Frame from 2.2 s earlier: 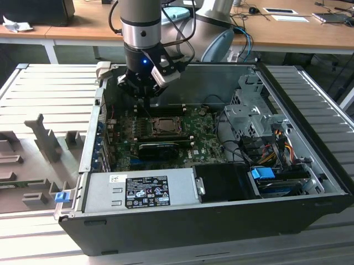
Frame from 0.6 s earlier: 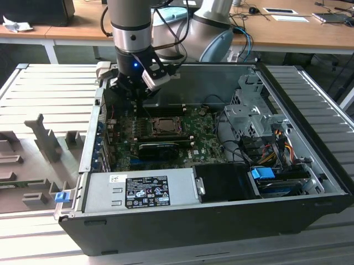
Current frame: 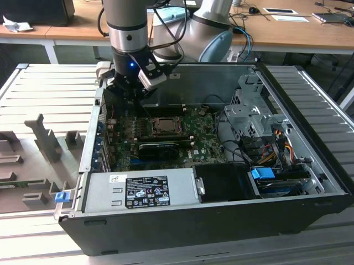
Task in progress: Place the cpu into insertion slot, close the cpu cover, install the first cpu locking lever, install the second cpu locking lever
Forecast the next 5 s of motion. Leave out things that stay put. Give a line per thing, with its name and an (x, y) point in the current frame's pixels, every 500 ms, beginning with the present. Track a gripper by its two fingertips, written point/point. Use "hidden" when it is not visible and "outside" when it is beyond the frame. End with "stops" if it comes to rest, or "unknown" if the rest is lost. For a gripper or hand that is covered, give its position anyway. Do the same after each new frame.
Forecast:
metal cpu locking lever: (145, 109) (145, 109) (145, 109) (145, 109) (145, 109) (147, 109) (154, 110) (161, 112) stops
gripper: (137, 115)/(137, 115) (137, 114)/(136, 114) (136, 112)/(136, 112) (135, 111)/(135, 111) (136, 110)/(135, 110) (142, 109)/(142, 109) (149, 109)/(148, 109) (155, 110)/(154, 110) (161, 108)/(161, 108) (164, 108)/(163, 108) (164, 110)/(164, 111)

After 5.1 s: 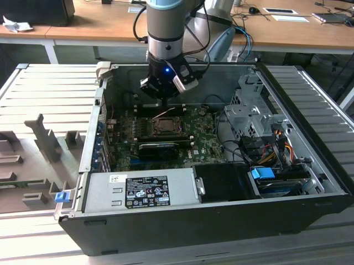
gripper: (164, 111)/(164, 111) (166, 112)/(166, 112) (167, 112)/(167, 112) (168, 113)/(168, 113) (169, 114)/(169, 114) (171, 115)/(170, 115) (171, 116)/(170, 116) (171, 117)/(171, 117) stops

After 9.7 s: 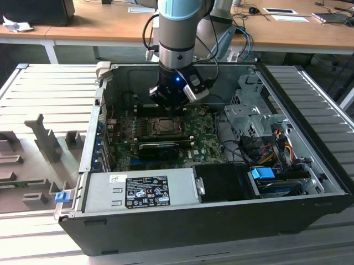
gripper: (173, 118)/(173, 118) (173, 112)/(173, 113) (173, 111)/(173, 111) (174, 115)/(174, 115) (174, 120)/(174, 120) (174, 127)/(174, 127) (174, 132)/(174, 132) (165, 133)/(165, 133) (159, 137)/(159, 137) (157, 139)/(157, 139) (157, 140)/(156, 140)

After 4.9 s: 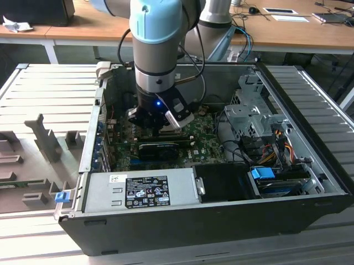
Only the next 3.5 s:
gripper: (157, 140)/(157, 140) (156, 140)/(156, 140) (155, 142)/(155, 142) (154, 141)/(154, 141) (152, 140)/(152, 140) (152, 140)/(152, 140) (152, 135)/(151, 135) (151, 132)/(151, 132)

